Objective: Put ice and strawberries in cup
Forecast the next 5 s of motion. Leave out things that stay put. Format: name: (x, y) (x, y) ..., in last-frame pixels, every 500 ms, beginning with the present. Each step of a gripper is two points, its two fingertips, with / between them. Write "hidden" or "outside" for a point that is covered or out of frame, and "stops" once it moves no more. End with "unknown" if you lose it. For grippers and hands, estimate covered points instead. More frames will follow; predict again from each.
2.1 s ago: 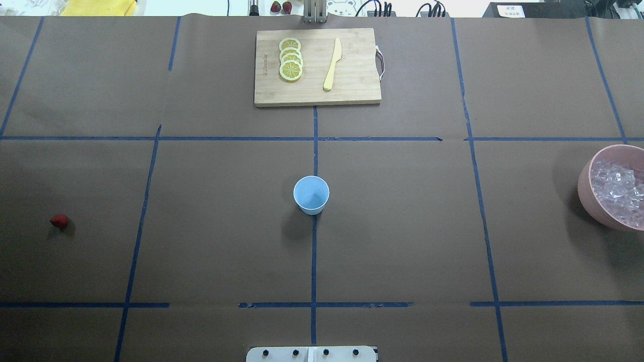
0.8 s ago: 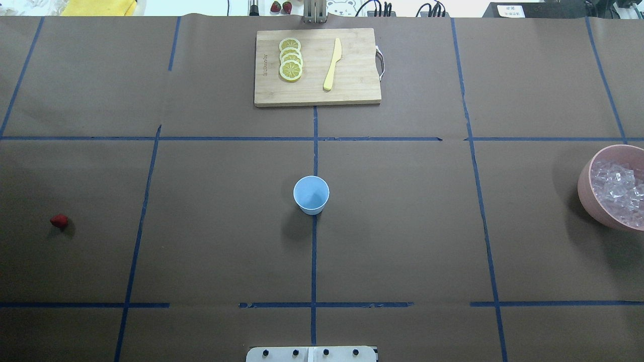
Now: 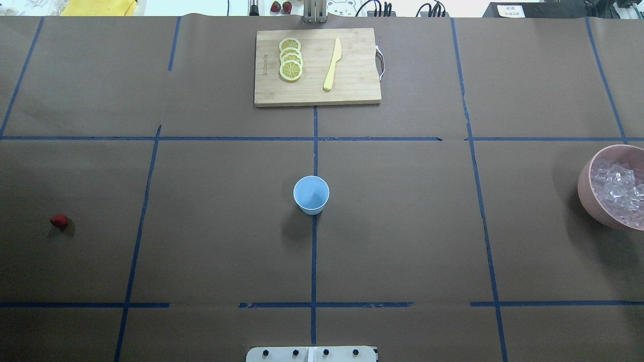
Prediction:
right gripper: outside outside (619, 192)/(643, 202) (613, 195)/(643, 205) (608, 194)/(642, 205) (603, 193)/(640, 204) (602, 192)/(632, 202) (601, 191)/(624, 199) (602, 192)/(619, 198) (606, 191)/(618, 196) (607, 183)/(619, 189)

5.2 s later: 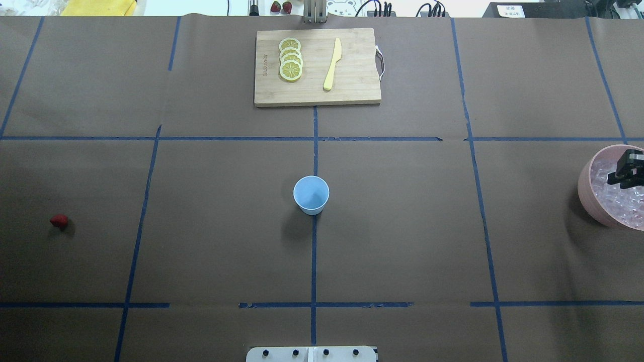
clear ice cube: (612, 181) (533, 183) (394, 196) (333, 196) (310, 195) (312, 201) stops
right gripper: (608, 180)/(620, 186) (529, 183)/(541, 190) (389, 194)/(400, 203) (327, 193)/(339, 202) (302, 189)/(315, 199) (302, 182)/(326, 198) (385, 165)/(412, 182) (481, 163)/(503, 178) (564, 175)/(577, 189) (640, 187)/(643, 199) (637, 193)/(643, 203)

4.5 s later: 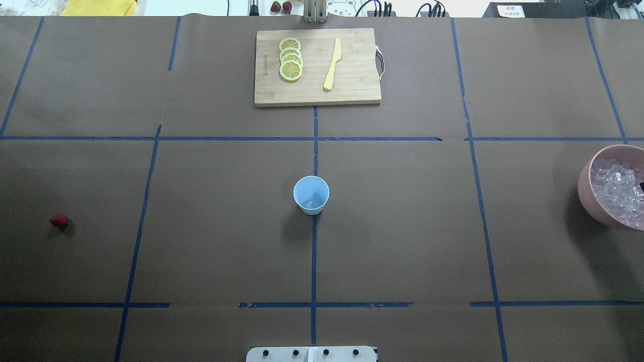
clear ice cube: (633, 193) (633, 193) (633, 193) (633, 193) (633, 193) (633, 193) (633, 193) (633, 193) (553, 184) (423, 184) (340, 186)
right gripper: (640, 186)/(643, 199) (638, 193)/(643, 203) (634, 197)/(643, 205) (627, 195)/(643, 204) (627, 195)/(643, 203) (628, 195)/(643, 201) (628, 192)/(642, 198) (628, 190)/(640, 195) (547, 181)/(559, 188) (416, 180)/(428, 188) (332, 182)/(345, 191)

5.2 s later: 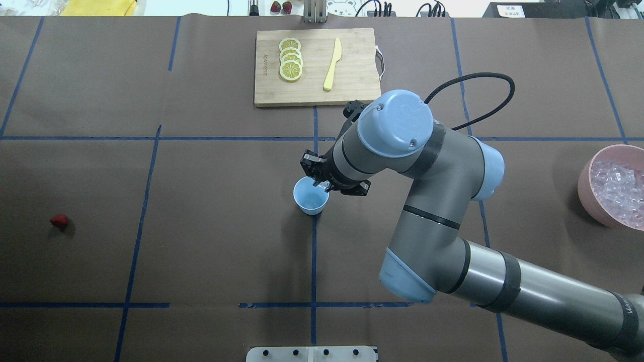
clear ice cube: (322, 185) (315, 192) stops
right gripper: (315, 181)/(328, 190) (304, 182)/(323, 194) (309, 178)/(337, 194) (423, 177)/(454, 189) (505, 177)/(538, 187) (570, 177)/(605, 187) (610, 180)/(643, 189) (612, 183)/(643, 190) (612, 184)/(643, 186) (617, 182)/(639, 184) (623, 178)/(635, 180)

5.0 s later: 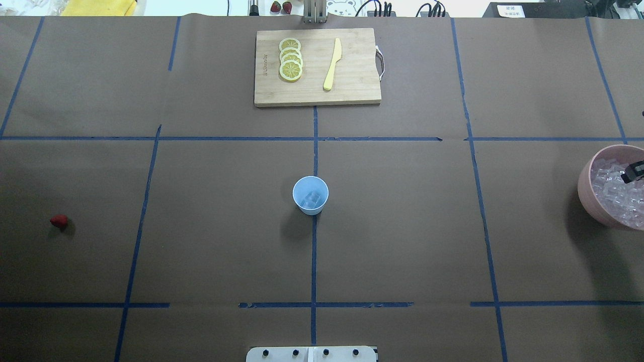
clear ice cube: (625, 177) (597, 161) (501, 162) (421, 174) (341, 185) (305, 198) stops
left gripper: outside outside outside outside outside outside outside (31, 213)/(29, 206) (47, 219)/(46, 210) (63, 224)/(62, 214) (68, 225)/(69, 216)
right gripper: (623, 178)/(635, 180) (594, 161)/(606, 165) (496, 162)/(508, 168) (415, 171)/(428, 179) (333, 179)/(348, 189) (286, 178)/(324, 199) (329, 156)/(371, 184) (444, 147)/(488, 174) (461, 151)/(504, 176) (477, 155)/(521, 179) (485, 157)/(529, 179)

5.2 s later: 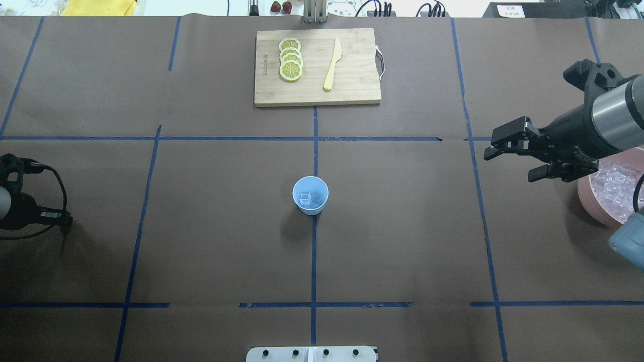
red strawberry: hidden hidden (249, 200) (290, 198) hidden (313, 202) stops
left gripper: (66, 224)/(67, 215) (129, 208)/(130, 199) (251, 205)/(256, 195) (290, 202)/(297, 193) (316, 199)/(324, 188) (316, 195)/(326, 183) (302, 184)/(313, 174) (169, 195)/(174, 186) (16, 202)/(18, 193) outside outside
right gripper: (485, 157)/(529, 179) (505, 149)/(550, 173) (536, 151)/(580, 172) (543, 154)/(587, 174) (547, 156)/(592, 176) (548, 157)/(593, 177) (563, 156)/(608, 175) outside outside outside outside

